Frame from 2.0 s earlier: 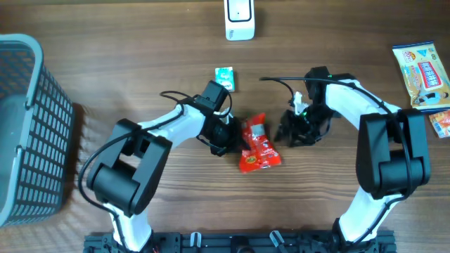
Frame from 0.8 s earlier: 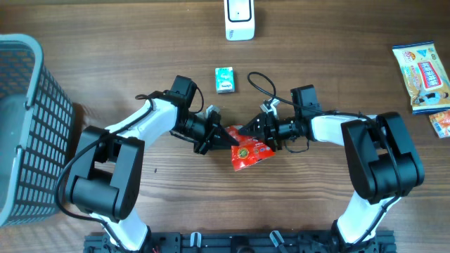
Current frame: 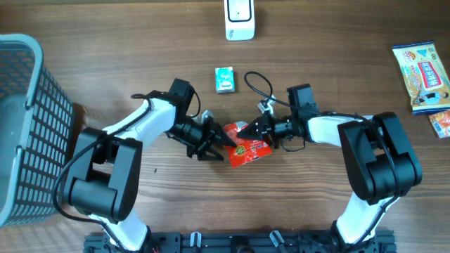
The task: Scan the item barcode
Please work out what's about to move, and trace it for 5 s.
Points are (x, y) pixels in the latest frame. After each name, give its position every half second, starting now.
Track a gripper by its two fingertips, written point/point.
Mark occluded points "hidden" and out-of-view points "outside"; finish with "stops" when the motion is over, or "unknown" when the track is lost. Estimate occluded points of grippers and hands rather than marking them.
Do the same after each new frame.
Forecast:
red snack packet: (246, 143) (247, 113) (247, 82) (236, 68) (245, 49) (274, 6) (264, 1) (310, 6) (362, 29) (420, 63) (406, 69)
yellow wipes packet: (423, 77) (423, 77) (423, 77) (423, 77) (423, 77) (423, 77) (423, 77) (423, 77) (431, 78) (446, 80) hidden
small orange pack: (442, 124) (442, 124) (442, 124) (442, 124) (442, 124) (442, 124) (442, 124) (442, 124) (444, 134) (449, 151) hidden
robot's left gripper: (225, 158)/(235, 148) (181, 152)/(197, 144) (168, 132)/(198, 119) stops
robot's right gripper: (239, 136)/(239, 137) (259, 118)/(261, 118) (258, 81)/(260, 80) (241, 70)/(242, 68) (251, 52)/(253, 50) (271, 9)/(272, 7) outside outside (409, 56)/(411, 55) (403, 71)/(431, 64) (359, 70)/(391, 76)

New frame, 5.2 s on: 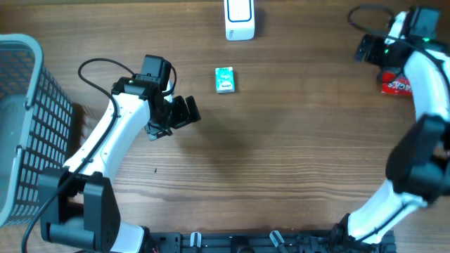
small teal tissue pack: (224, 79) (224, 79) (224, 79) (225, 79) (225, 79) (231, 93) (247, 129) (247, 128) (247, 128) (246, 128) (269, 133)
robot's left gripper: (168, 132)/(198, 119) (168, 132)/(198, 119) (169, 125)/(199, 112) (200, 80)/(225, 70) (215, 83)/(234, 78) (238, 92)/(238, 92) (236, 138)/(258, 122) (173, 117)/(201, 100) (148, 120)/(178, 104) (142, 121)/(172, 104) (142, 121)/(172, 104)
robot's right gripper: (357, 51)/(387, 63) (285, 73)/(312, 82) (263, 69)/(290, 75) (264, 68)/(292, 74) (264, 68)/(292, 74) (264, 68)/(292, 74) (264, 68)/(292, 74) (266, 79)/(294, 92) (247, 129)/(253, 130) (245, 129)/(245, 129) (273, 136)/(274, 136)

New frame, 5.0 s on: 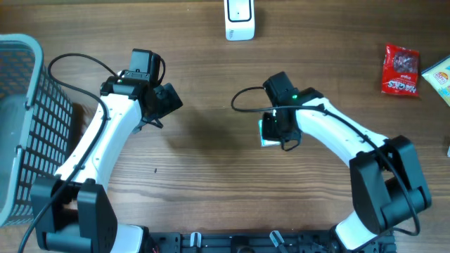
small teal tissue pack: (269, 133) (270, 134) (269, 133) (266, 132) (259, 113) (253, 77) (252, 47) (251, 11) hidden hidden (386, 29)
robot's right gripper: (273, 136)/(274, 136) (258, 132)/(285, 129) (268, 128)/(286, 129) (268, 137)/(271, 137) (259, 116)/(259, 117) (242, 83)/(242, 84) (244, 52)/(245, 54) outside (226, 6)/(228, 4) outside (388, 33)/(390, 32)

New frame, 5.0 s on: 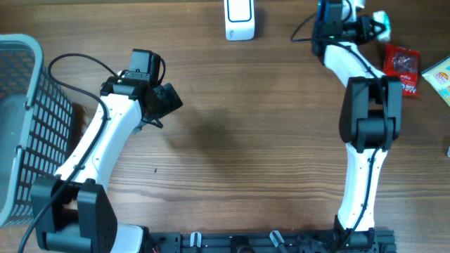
small teal tissue pack: (382, 26) (425, 52) hidden hidden hidden (442, 102) stops
robot's right gripper: (384, 30)/(386, 29) (428, 66)/outside (420, 58)/outside (344, 93)/(379, 103) (328, 140)/(354, 164) (301, 146)/(326, 144) (294, 148)/(321, 133) (309, 135)/(340, 127) (320, 131)/(358, 127) stops

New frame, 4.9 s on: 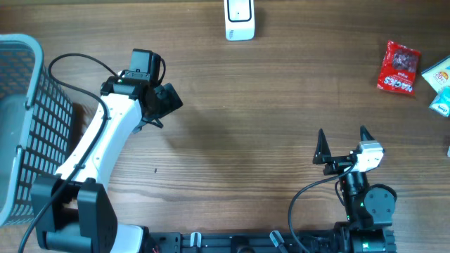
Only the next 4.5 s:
robot's left gripper: (142, 121)/(172, 104) (147, 123)/(181, 126) (133, 129)/(171, 139) (117, 134)/(155, 135) (109, 136)/(147, 133) stops

